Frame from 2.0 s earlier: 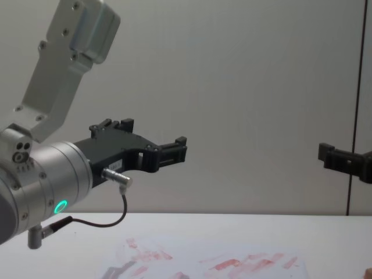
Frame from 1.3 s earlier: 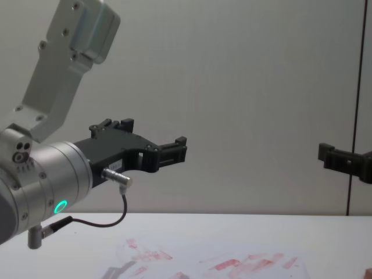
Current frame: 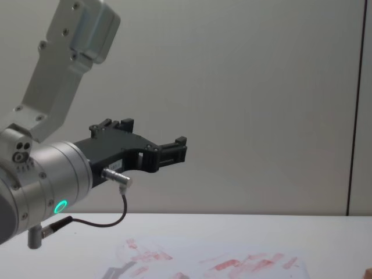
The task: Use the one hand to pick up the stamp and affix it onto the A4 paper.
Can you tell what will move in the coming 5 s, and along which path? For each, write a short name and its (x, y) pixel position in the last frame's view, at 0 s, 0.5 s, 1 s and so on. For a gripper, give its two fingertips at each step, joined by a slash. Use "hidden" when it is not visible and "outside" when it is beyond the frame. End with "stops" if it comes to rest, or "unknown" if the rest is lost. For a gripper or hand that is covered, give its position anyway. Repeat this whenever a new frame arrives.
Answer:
wooden stamp: (369, 275) (369, 275) (369, 275) (369, 275) (369, 275) (369, 275) (369, 275) (368, 275) (366, 271) (367, 254) (349, 246)
right gripper: outside outside outside outside outside outside outside outside outside (364, 251)/(371, 245) (342, 247)/(354, 241)

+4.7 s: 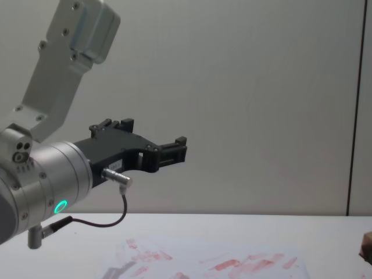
wooden stamp: (367, 248) (337, 245) (306, 248) (274, 260) (258, 271) (253, 277) (251, 266) (277, 224) (336, 224) (366, 241) hidden
right gripper: (364, 251)/(371, 245) (328, 244)/(341, 238) (294, 246)/(311, 240) (262, 262)/(279, 255) (249, 275)/(266, 272) (246, 278)/(263, 278) (243, 267)/(259, 263) (265, 223)/(282, 217) (324, 222)/(340, 216) (363, 244)/(368, 239) outside

